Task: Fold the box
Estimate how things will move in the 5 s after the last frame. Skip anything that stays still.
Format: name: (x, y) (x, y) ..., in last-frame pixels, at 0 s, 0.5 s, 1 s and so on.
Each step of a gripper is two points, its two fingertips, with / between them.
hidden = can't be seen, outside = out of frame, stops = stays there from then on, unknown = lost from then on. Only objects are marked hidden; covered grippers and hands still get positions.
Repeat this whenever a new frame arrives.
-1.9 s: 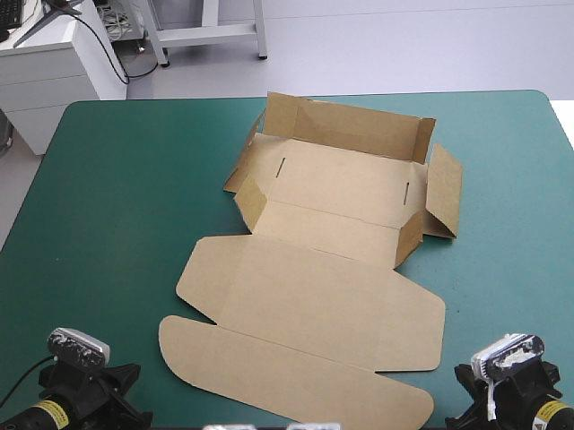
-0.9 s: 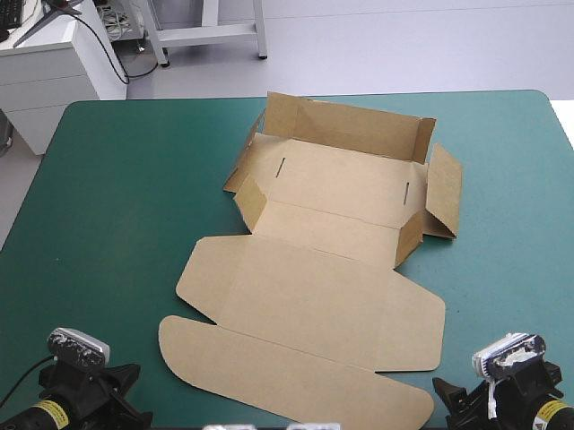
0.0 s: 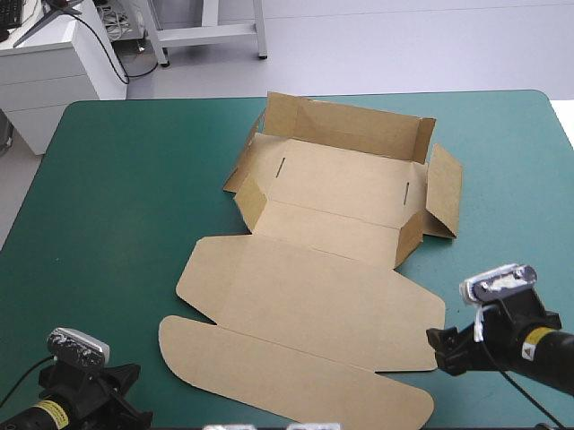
brown cardboard box: (323, 260) (323, 260) (323, 260) (323, 260) (325, 261) (333, 266) (342, 270) (345, 268) (327, 272) (324, 284) (325, 287)
right gripper: (430, 334)/(480, 317) (411, 278)/(455, 269) (401, 238)/(440, 235) (400, 229)/(427, 229) (400, 233)/(414, 232) (395, 217)/(405, 215) (390, 202)/(397, 198) (377, 186)/(383, 181) (336, 189)/(337, 183) (316, 200)/(315, 190) (324, 193)/(333, 174)

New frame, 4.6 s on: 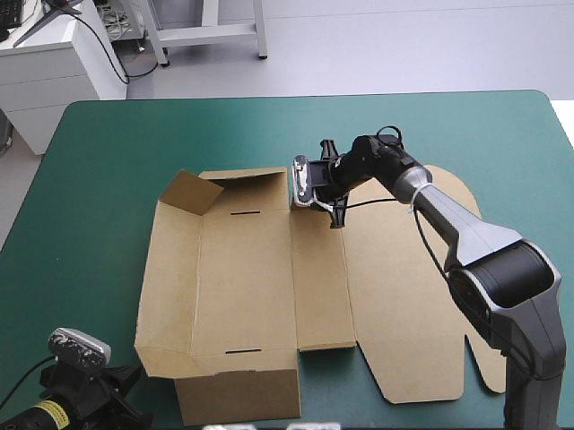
left gripper: (139, 367)/(150, 416) (139, 367)/(150, 416) (137, 365)/(147, 404) (134, 347)/(138, 357) (142, 303)/(147, 311) (148, 272)/(152, 279) (151, 249)/(154, 256) (149, 229)/(150, 237) (121, 225)/(121, 233) (136, 250)/(129, 259) (181, 294)/(161, 306)
right gripper: (313, 202)/(312, 192) (327, 190)/(338, 170) (346, 184)/(369, 158) (378, 208)/(411, 184) (407, 264)/(443, 243) (419, 293)/(456, 273) (421, 304)/(458, 285) (422, 314)/(460, 295) stops

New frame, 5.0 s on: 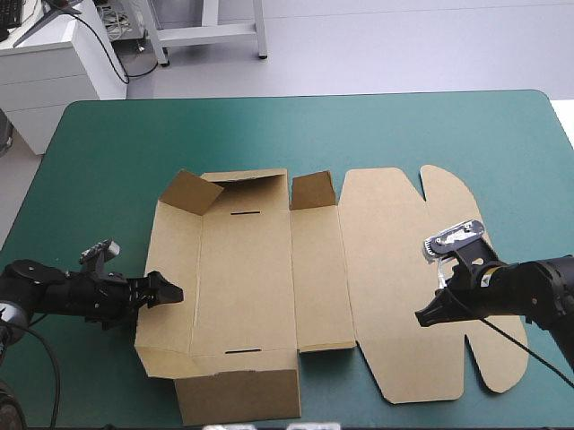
brown cardboard box: (325, 287) (325, 287) (324, 288) (315, 273) (316, 266) (322, 280) (317, 291) (306, 296) (305, 301) stops
left gripper: (181, 295)/(161, 306) (178, 293)/(173, 310) (173, 294)/(177, 309) (166, 265)/(171, 271) (175, 219)/(180, 225) (202, 200)/(206, 205) (223, 198)/(226, 204) (237, 199)/(239, 205) (250, 205)/(252, 212) (254, 209)/(256, 216) (254, 209)/(256, 216)
right gripper: (422, 314)/(460, 296) (422, 313)/(460, 295) (424, 308)/(461, 288) (437, 298)/(465, 266) (454, 309)/(475, 261) (462, 325)/(481, 273) (466, 327)/(486, 277) (470, 323)/(495, 277) (470, 316)/(493, 273) (465, 269)/(477, 251) (424, 169)/(432, 165)

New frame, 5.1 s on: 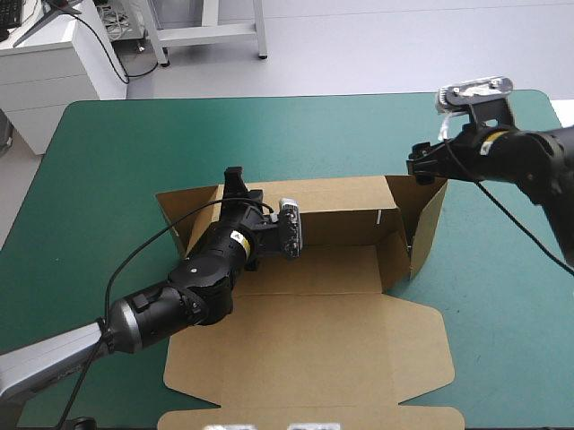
brown cardboard box: (307, 303) (307, 303) (307, 303) (305, 304) (303, 305) (300, 306) (300, 306) (299, 306) (296, 304) (295, 304) (314, 301)
left gripper: (254, 209)/(256, 216) (254, 210)/(256, 217) (254, 210)/(256, 217) (254, 210)/(256, 217) (254, 210)/(256, 217) (254, 210)/(256, 217) (254, 210)/(256, 217) (253, 210)/(255, 217) (251, 209)/(252, 216) (250, 203)/(252, 228) (274, 206)/(274, 261)
right gripper: (414, 150)/(422, 146) (402, 121)/(410, 119) (406, 145)/(414, 142) (408, 163)/(416, 161) (407, 192)/(413, 188) (402, 233)/(407, 227) (393, 256)/(396, 250) (376, 257)/(376, 250) (363, 243)/(363, 236) (365, 231)/(373, 222) (382, 224)/(393, 217)

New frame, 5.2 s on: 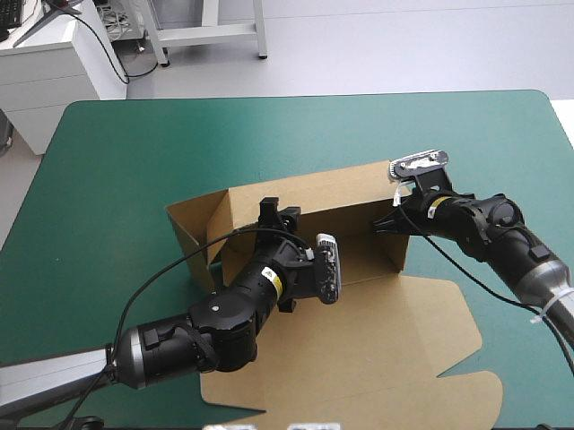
brown cardboard box: (328, 298) (330, 297) (332, 297) (332, 297) (332, 297) (333, 298) (332, 298) (329, 296) (322, 298) stops
left gripper: (292, 211)/(291, 279) (302, 223)/(292, 303) (282, 232)/(272, 312) (218, 237)/(220, 296) (154, 242)/(169, 281) (110, 249)/(134, 275) (103, 248)/(130, 273) stops
right gripper: (390, 222)/(399, 218) (394, 221)/(401, 217) (396, 220)/(402, 217) (396, 220)/(402, 217) (396, 220)/(402, 217) (397, 219)/(403, 215) (399, 209)/(406, 206) (391, 197)/(399, 194) (380, 192)/(394, 188) (372, 190)/(392, 186) (377, 201)/(402, 195)

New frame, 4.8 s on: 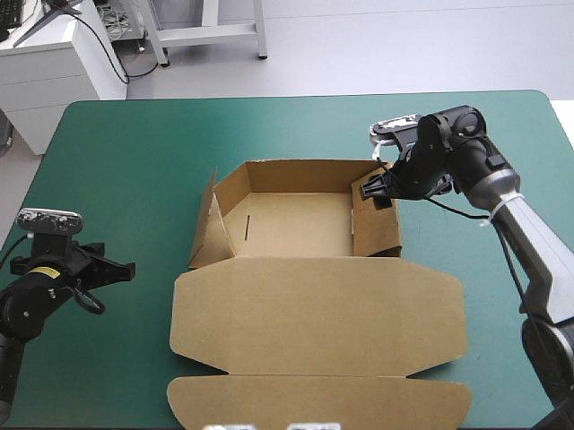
brown cardboard box: (316, 299) (326, 301) (337, 303) (356, 296) (385, 277) (390, 268) (393, 260) (388, 258) (382, 247) (382, 238) (381, 238)
left gripper: (102, 245)/(129, 271) (103, 246)/(130, 271) (103, 247)/(130, 272) (103, 247)/(130, 272) (109, 246)/(134, 270) (141, 239)/(155, 259) (175, 232)/(179, 247) (212, 225)/(212, 231) (221, 218)/(221, 223) (238, 210)/(238, 215) (250, 192)/(250, 198)
right gripper: (375, 199)/(404, 193) (379, 203)/(400, 198) (383, 207)/(397, 204) (404, 201)/(412, 198) (446, 179)/(453, 176) (458, 172)/(466, 169) (468, 166)/(475, 163) (465, 164)/(472, 160) (464, 159)/(471, 155) (465, 152)/(472, 148) (443, 143)/(450, 140)

